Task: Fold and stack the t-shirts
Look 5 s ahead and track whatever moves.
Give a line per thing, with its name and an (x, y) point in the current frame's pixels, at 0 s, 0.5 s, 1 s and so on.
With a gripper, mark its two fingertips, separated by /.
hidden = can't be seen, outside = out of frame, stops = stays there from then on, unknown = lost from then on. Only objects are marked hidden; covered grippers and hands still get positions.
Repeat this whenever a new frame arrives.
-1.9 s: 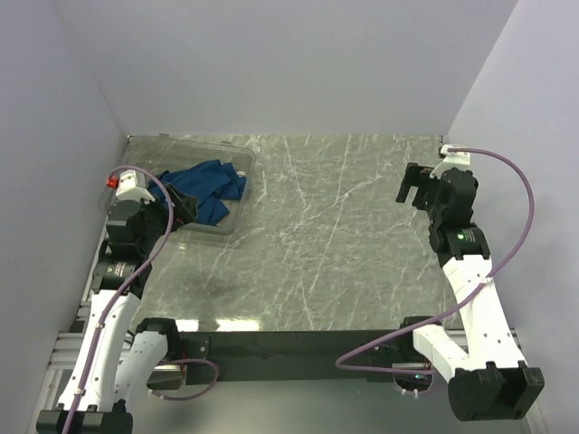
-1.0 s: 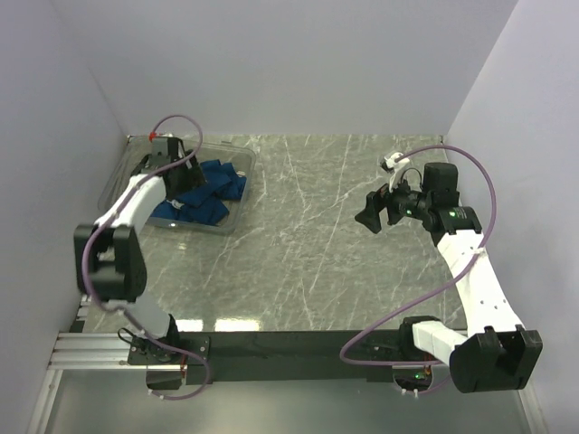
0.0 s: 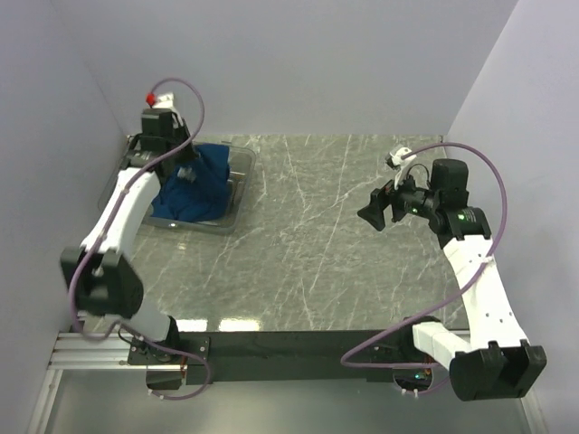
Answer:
blue t-shirt with cartoon print: (192, 184) (242, 132) (317, 141) (309, 225) (306, 230) (306, 231) (306, 231) (306, 230) (320, 224) (327, 224) (333, 224)
robot's left gripper: (195, 150)/(195, 150) (231, 70)/(231, 70) (300, 59)/(300, 59) (292, 189)/(313, 187) (251, 186)/(277, 184) (243, 241)/(264, 237) (246, 243)/(267, 239) (250, 243)/(272, 238) (270, 223)/(292, 221) (280, 226)/(298, 229) (285, 223)/(299, 226)
robot's right gripper: (359, 211)/(379, 192) (365, 194)/(388, 173) (394, 175)/(427, 157) (366, 225)/(387, 208) (327, 249)/(341, 243) (316, 192)/(329, 187) (311, 207)/(321, 204) (314, 204)/(314, 204) (368, 169)/(368, 169) (390, 180)/(390, 180) (397, 172)/(397, 172)

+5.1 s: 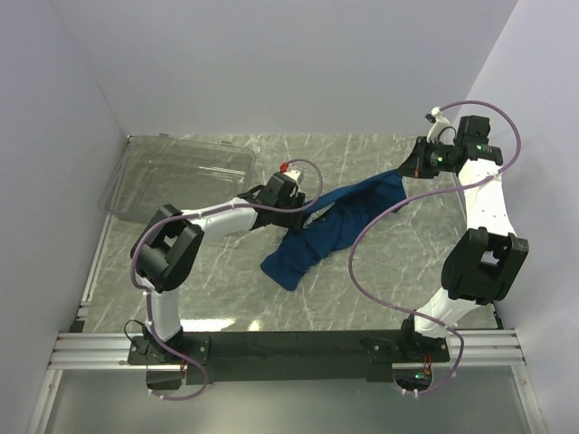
blue t-shirt with cartoon print: (335, 224) (339, 220) (342, 211) (344, 175) (354, 187) (347, 205) (342, 216) (337, 226) stops
robot's left gripper: (287, 220)/(301, 223) (297, 213)/(302, 214) (301, 191)/(301, 191) (279, 134)/(279, 134) (250, 104)/(250, 104) (289, 163)/(289, 163) (294, 183)/(294, 183) (286, 159)/(301, 161) (266, 179)/(287, 184) (250, 264)/(270, 263) (245, 266)/(265, 264)
robot's right gripper: (397, 172)/(397, 172) (396, 173)/(396, 173) (402, 155)/(402, 155) (447, 118)/(447, 118) (472, 100)/(472, 100) (446, 108)/(446, 108) (388, 175)/(388, 175) (388, 141)/(393, 142) (379, 225)/(387, 207) (342, 303)/(339, 282) (321, 303)/(319, 285)

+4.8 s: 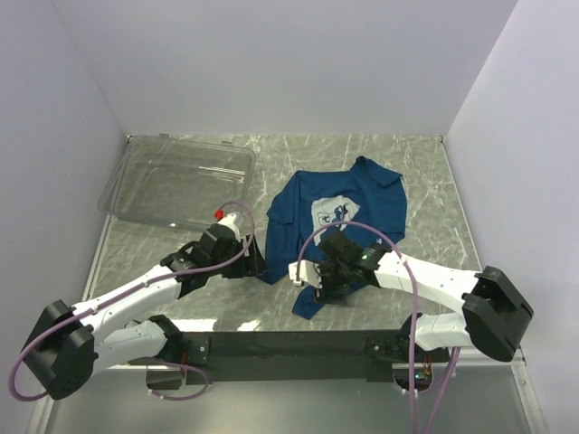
blue t-shirt with cartoon print: (335, 231) (335, 227) (330, 222) (332, 232) (335, 238) (337, 244) (339, 249) stops
robot's left gripper: (247, 268)/(267, 266) (243, 263)/(263, 261) (244, 259)/(264, 258) (251, 276)/(271, 275) (277, 272)/(282, 272) (271, 265)/(271, 265) (245, 275)/(269, 274) (277, 226)/(292, 227) (276, 227)/(289, 229) (277, 227)/(291, 229) (280, 230)/(290, 232)
robot's right gripper: (326, 302)/(323, 282) (317, 280)/(317, 280) (316, 271)/(316, 271) (373, 289)/(373, 289) (385, 288)/(385, 288) (428, 269)/(428, 269) (419, 278)/(426, 264) (383, 204)/(393, 200) (375, 188)/(385, 186) (380, 194)/(385, 192) (381, 193)/(385, 192)

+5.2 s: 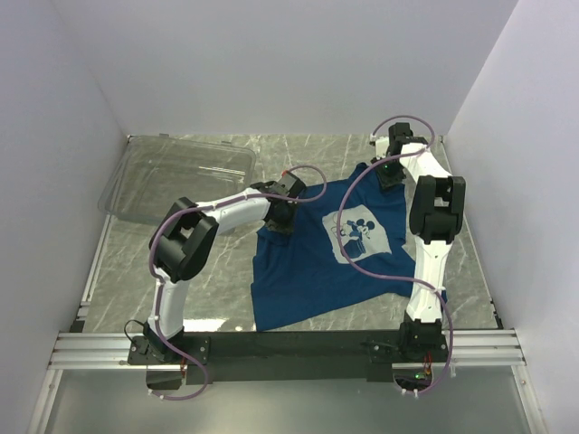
blue t-shirt with cartoon print: (339, 249) (339, 249) (335, 241) (337, 230) (339, 227) (341, 222) (344, 213) stops
robot's left gripper: (283, 234)/(285, 234) (283, 226)/(283, 226) (275, 178)/(275, 178) (269, 159)/(269, 159) (269, 157)/(269, 157) (267, 159)/(267, 159) (267, 155)/(267, 155) (264, 143)/(279, 140) (254, 151)/(275, 150) (241, 254)/(257, 249) (251, 267)/(264, 263)
robot's right gripper: (382, 192)/(385, 191) (386, 189)/(386, 189) (396, 166)/(396, 166) (407, 153)/(407, 153) (425, 163)/(425, 163) (437, 152)/(437, 152) (442, 140)/(442, 140) (424, 133)/(439, 135) (402, 201)/(417, 192) (402, 276)/(416, 266) (404, 283)/(417, 274)

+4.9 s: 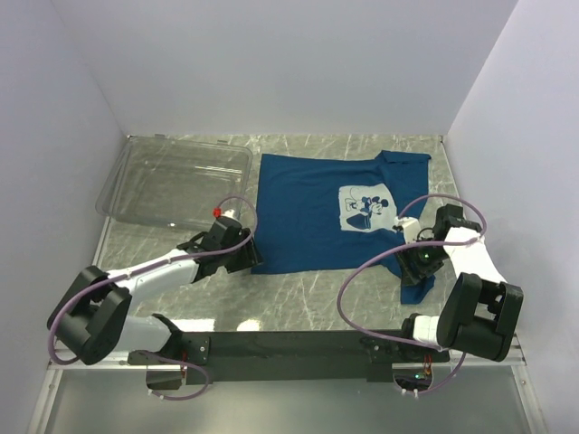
blue t-shirt with cartoon print: (344, 216) (344, 215) (343, 214) (342, 212) (338, 215) (336, 216) (334, 216) (332, 217) (332, 217) (332, 217) (337, 218)
robot's left gripper: (249, 264)/(263, 260) (256, 268)/(264, 266) (259, 262)/(259, 262) (259, 259)/(259, 259) (257, 261)/(257, 261) (253, 260)/(253, 260) (249, 263)/(249, 263) stops
robot's right gripper: (403, 283)/(417, 274) (404, 281)/(412, 277) (407, 245)/(407, 245) (390, 241)/(390, 241) (378, 272)/(378, 272) (359, 244)/(359, 244) (358, 241)/(366, 233) (394, 243)/(403, 243) (390, 236)/(401, 239) (399, 237)/(399, 237) (414, 239)/(414, 239)

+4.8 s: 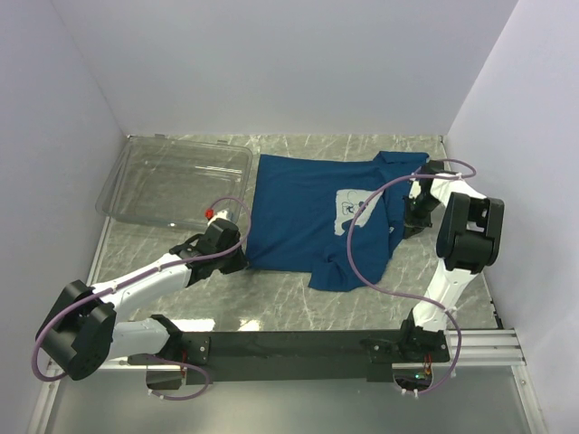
blue t-shirt with cartoon print: (334, 217) (343, 220) (343, 220) (343, 220) (343, 220) (343, 220) (343, 220) (346, 224) (351, 226) stops
robot's left gripper: (248, 263)/(248, 263) (248, 262)/(248, 262) (249, 262)/(249, 262) (251, 261)/(251, 261) (249, 264)/(249, 264) (248, 265)/(248, 265) (248, 265)/(248, 265) (247, 265)/(247, 265) (247, 265)/(247, 265) (243, 262)/(248, 260) (255, 186)/(275, 182)
robot's right gripper: (405, 237)/(405, 237) (437, 235)/(437, 235) (418, 238)/(432, 237) (412, 266)/(423, 264) (429, 266)/(429, 266) (410, 268)/(422, 263) (395, 273)/(403, 269) (417, 273)/(417, 273) (448, 268)/(448, 268) (439, 241)/(450, 234) (406, 187)/(418, 186)

